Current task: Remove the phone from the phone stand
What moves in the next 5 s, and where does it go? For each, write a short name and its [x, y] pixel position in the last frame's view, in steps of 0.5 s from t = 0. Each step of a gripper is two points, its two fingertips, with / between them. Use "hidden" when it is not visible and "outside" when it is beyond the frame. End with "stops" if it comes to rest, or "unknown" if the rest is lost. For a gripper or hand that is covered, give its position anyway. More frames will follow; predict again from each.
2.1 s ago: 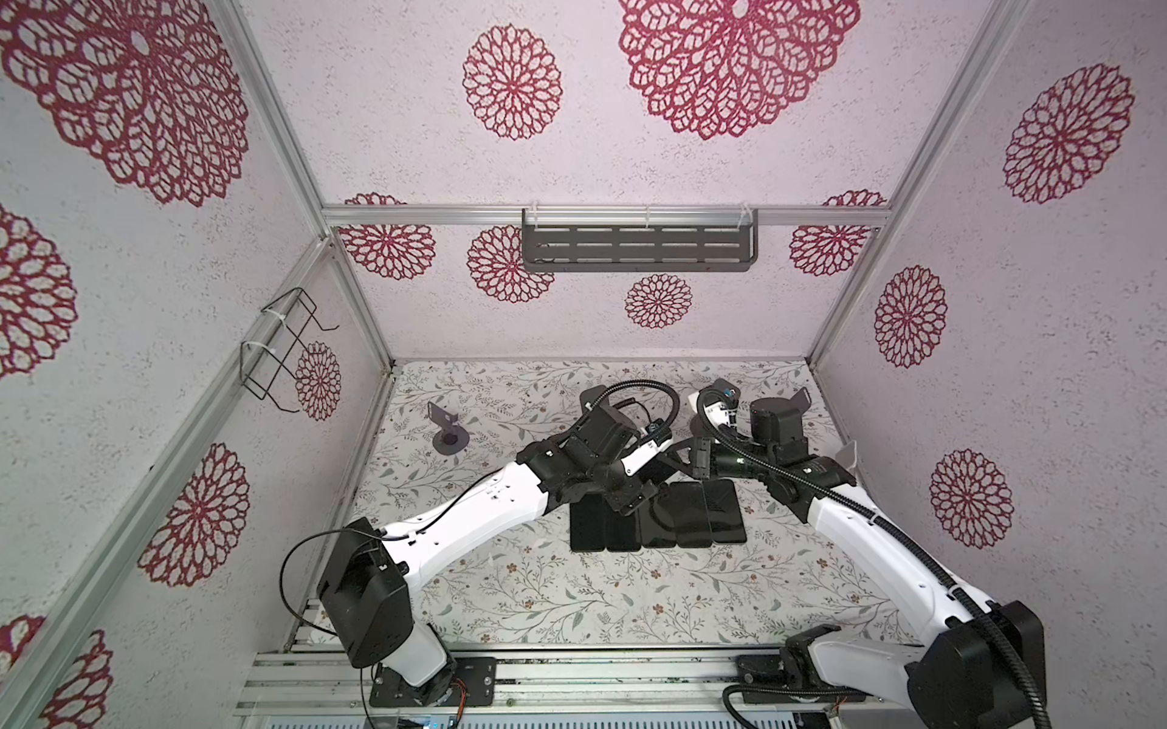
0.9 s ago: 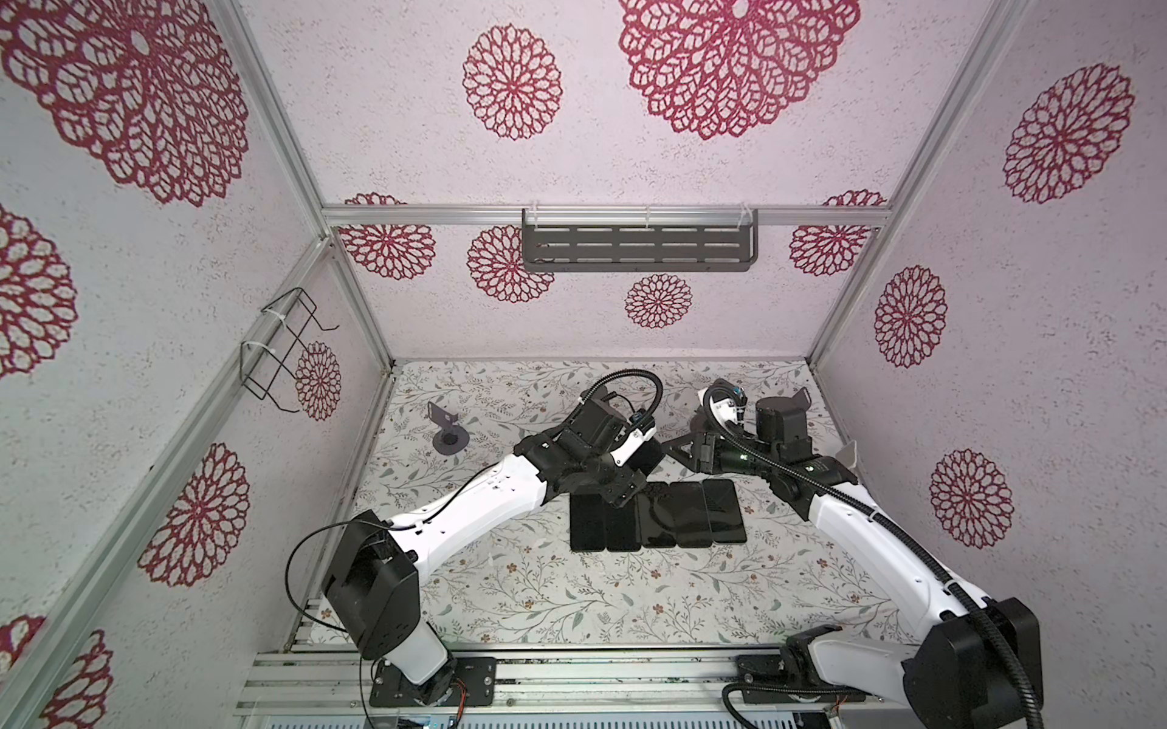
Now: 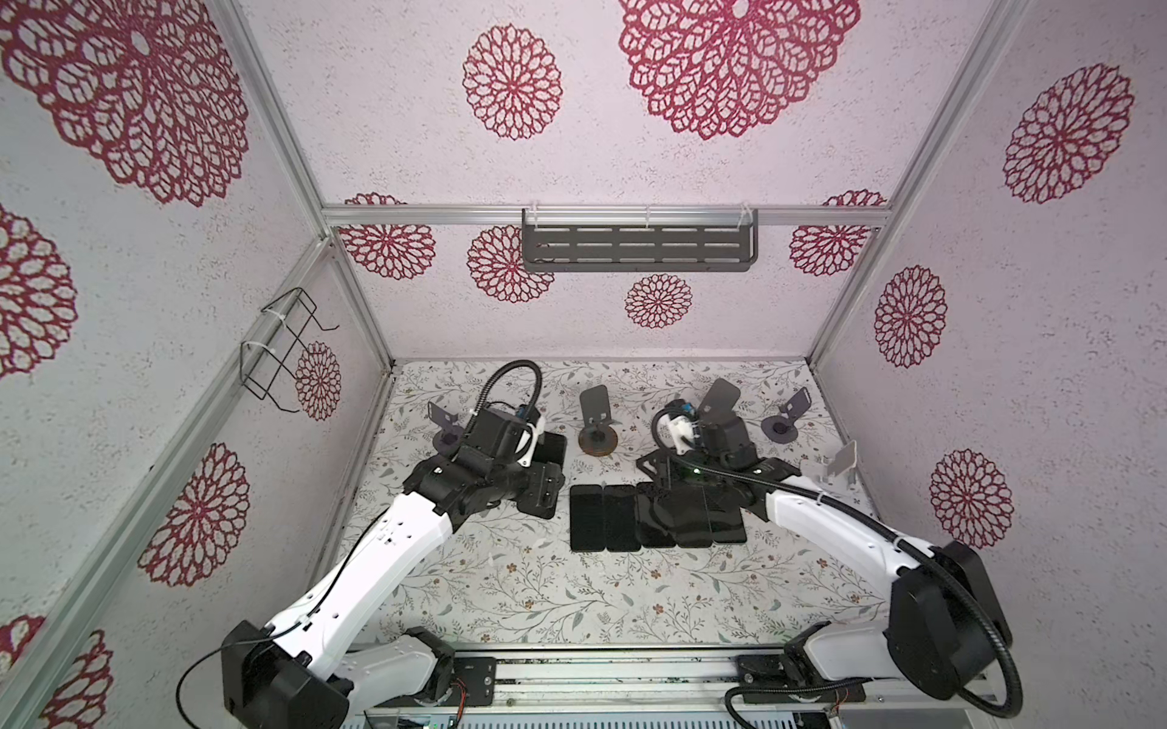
black phone: [543, 474] [478, 479] [470, 488] [470, 488] [470, 488] [479, 492] [507, 492] [530, 491] [538, 494] [542, 502] [545, 507]
small dark gray phone stand: [655, 468] [538, 474] [536, 476] [536, 474] [536, 474] [555, 450] [621, 424] [667, 419] [658, 427] stops
robot's left gripper: [524, 473]/[560, 480] [462, 488]/[498, 479] [456, 497]/[490, 485] [456, 497]/[490, 485] [457, 497]/[490, 485] [454, 506]/[488, 493] [494, 494]/[528, 488] [517, 496]/[550, 492] [523, 499]/[556, 494] [526, 506]/[559, 502] [531, 513]/[564, 509]
robot's right gripper: [636, 463]/[647, 460] [553, 487]/[575, 470] [523, 471]/[556, 448] [521, 469]/[546, 451] [525, 466]/[545, 452] [531, 439]/[553, 424] [630, 400]/[656, 392] [653, 405]/[678, 400] stops

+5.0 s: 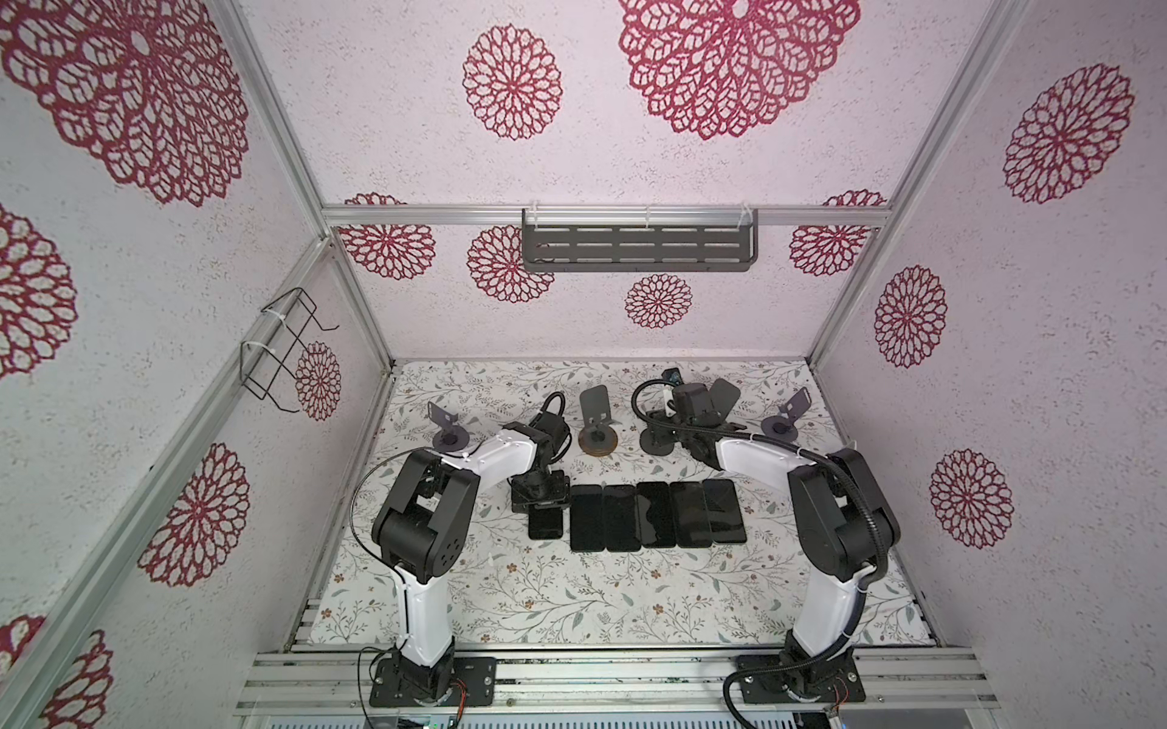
robot's left gripper: [531, 513]/[564, 509] [533, 516]/[566, 512] [535, 523]/[568, 519] [533, 524]/[574, 518] [536, 529]/[575, 521] [521, 498]/[566, 492] [446, 444]/[494, 431] [406, 447]/[451, 433] [400, 436]/[445, 427] [386, 458]/[431, 444] [399, 460]/[444, 448]
robot's right gripper: [649, 415]/[677, 409] [658, 402]/[689, 397] [659, 407]/[690, 402] [662, 411]/[693, 405] [680, 426]/[712, 423] [695, 422]/[733, 419] [744, 447]/[795, 454] [759, 465]/[808, 476] stops

